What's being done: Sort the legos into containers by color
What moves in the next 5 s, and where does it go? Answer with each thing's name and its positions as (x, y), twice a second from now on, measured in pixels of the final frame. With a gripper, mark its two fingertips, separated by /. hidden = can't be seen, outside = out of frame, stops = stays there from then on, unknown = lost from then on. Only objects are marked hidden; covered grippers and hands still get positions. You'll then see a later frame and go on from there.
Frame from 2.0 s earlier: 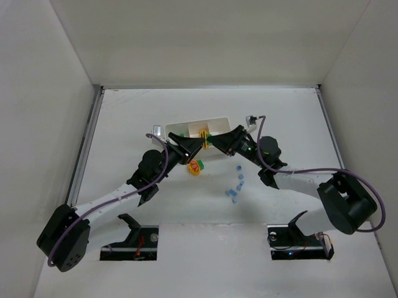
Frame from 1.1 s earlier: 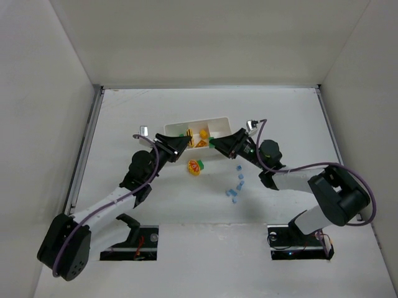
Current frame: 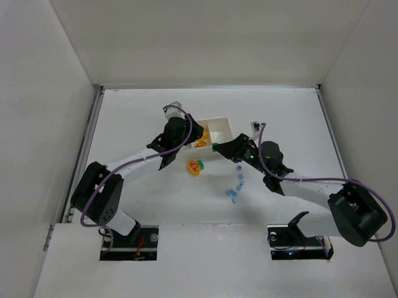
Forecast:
green lego brick: (215, 147) (198, 145) (180, 142) stops
round yellow lego with orange pattern: (194, 167) (194, 167) (194, 167) (194, 167) (194, 167) (194, 167) (194, 167) (192, 167) (186, 168) stops
robot's left gripper: (193, 131)/(202, 128) (171, 131)/(180, 127) (150, 150)/(159, 144) (157, 154)/(166, 149) (172, 163)/(182, 161) (172, 166)/(182, 163) (169, 169)/(179, 164) (171, 170)/(180, 165) (176, 168)/(184, 162) stops
robot's right gripper: (214, 146)/(217, 147) (196, 144)/(201, 144) (178, 135)/(189, 134) (193, 146)/(196, 146) (193, 168)/(207, 165) (189, 168)/(206, 165) (188, 171)/(201, 167) (189, 172)/(202, 168) (184, 173)/(195, 169) (181, 174)/(192, 170) (180, 174)/(192, 171)

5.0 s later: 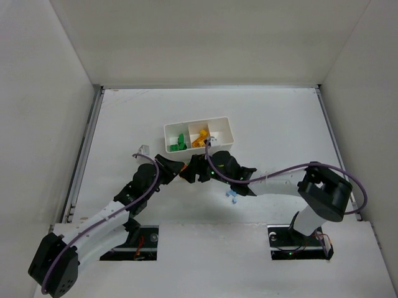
round yellow lego with orange pattern: (185, 169) (180, 167) (182, 165) (184, 166) (183, 165) (175, 156) (173, 152) (186, 142) (196, 135) (195, 135) hidden
green lego brick: hidden (185, 161) (187, 158) (190, 160) (191, 158) (183, 143) (178, 138) hidden hidden hidden hidden
robot's left gripper: (178, 166)/(182, 162) (174, 162)/(177, 158) (176, 159)/(179, 156) (178, 160)/(181, 156) (176, 159)/(178, 155) (165, 150)/(168, 146) (163, 148)/(166, 144) (181, 138)/(187, 135) (191, 124)/(197, 123) (188, 124)/(210, 120) (203, 122)/(223, 116)
robot's right gripper: (180, 174)/(192, 171) (189, 166)/(200, 164) (188, 157)/(193, 160) (188, 156)/(189, 159) (197, 149)/(197, 152) (184, 133)/(187, 134) (178, 132)/(189, 134) (217, 145)/(219, 145) (233, 157)/(238, 158) (238, 158)/(244, 160) (242, 166)/(245, 167)

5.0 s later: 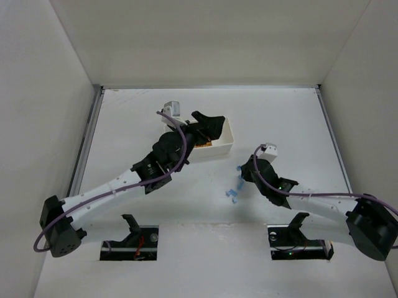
small light blue lego: (239, 168) hidden hidden hidden hidden hidden hidden hidden (213, 138) (213, 138) hidden
robot's left gripper: (203, 122)/(223, 116) (195, 119)/(214, 112) (191, 131)/(211, 126) (203, 172)/(225, 177) (217, 185)/(226, 189) (217, 187)/(226, 192) (217, 190)/(227, 195) (222, 190)/(231, 195) (226, 190)/(230, 192) (221, 170)/(225, 171) (216, 140)/(220, 140)
robot's right gripper: (242, 166)/(245, 167) (237, 168)/(250, 171) (235, 168)/(245, 169) (234, 168)/(241, 169) (237, 164)/(241, 165) (237, 159)/(240, 160) (224, 132)/(228, 133) (231, 142)/(239, 142) (240, 162)/(245, 163) (239, 173)/(245, 174) (236, 173)/(242, 174)

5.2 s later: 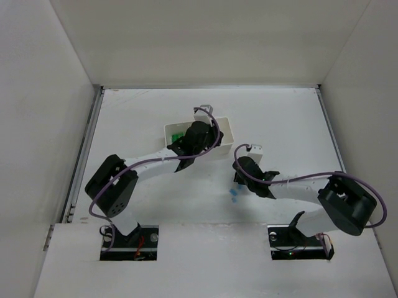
small light blue lego: (234, 200) (234, 200) (234, 200) (234, 200) hidden hidden hidden hidden hidden hidden (216, 138)
robot's left gripper: (219, 134)/(223, 134) (214, 134)/(224, 135) (208, 165)/(217, 168) (222, 197)/(230, 202) (230, 202)/(238, 207) (233, 197)/(240, 202) (232, 196)/(235, 199) (224, 142)/(228, 143) (218, 131)/(227, 132) (217, 157)/(226, 160) (215, 181)/(226, 187)
robot's right gripper: (236, 173)/(241, 174) (236, 173)/(240, 173) (233, 156)/(236, 157) (219, 128)/(226, 129) (225, 131)/(233, 132) (227, 139)/(235, 139) (232, 144)/(240, 145) (245, 161)/(247, 161) (242, 170)/(249, 172) (238, 179)/(245, 180) (239, 179)/(241, 180)

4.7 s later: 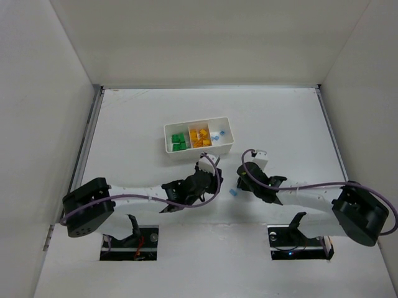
long light blue lego: (233, 192) (233, 192) (233, 192) hidden hidden hidden hidden hidden hidden hidden (220, 143)
robot's left gripper: (213, 174)/(222, 178) (216, 184)/(229, 192) (217, 194)/(229, 203) (222, 194)/(235, 204) (226, 186)/(238, 195) (230, 188)/(239, 195) (232, 190)/(237, 195) (223, 170)/(230, 174) (213, 129)/(222, 131) (200, 131)/(223, 136) (157, 149)/(180, 144)
robot's right gripper: (239, 180)/(244, 181) (241, 178)/(243, 179) (226, 128)/(228, 128) (227, 134)/(236, 135) (238, 149)/(247, 150) (241, 151)/(250, 152) (244, 153)/(253, 155) (246, 159)/(253, 161) (237, 175)/(245, 177) (235, 183)/(242, 183) (234, 185)/(242, 186)

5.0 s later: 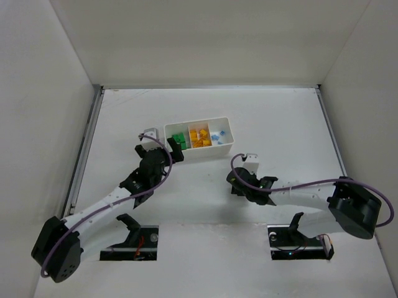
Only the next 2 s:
long light blue lego: (220, 143) (220, 143) (220, 143) (220, 138) (221, 135)
robot's left gripper: (157, 149)/(180, 144) (147, 160)/(168, 151) (145, 163)/(164, 153) (142, 168)/(161, 157) (138, 174)/(158, 162)
robot's right gripper: (234, 185)/(242, 186) (236, 185)/(240, 186) (232, 158)/(236, 158) (218, 124)/(228, 125) (234, 146)/(252, 148)

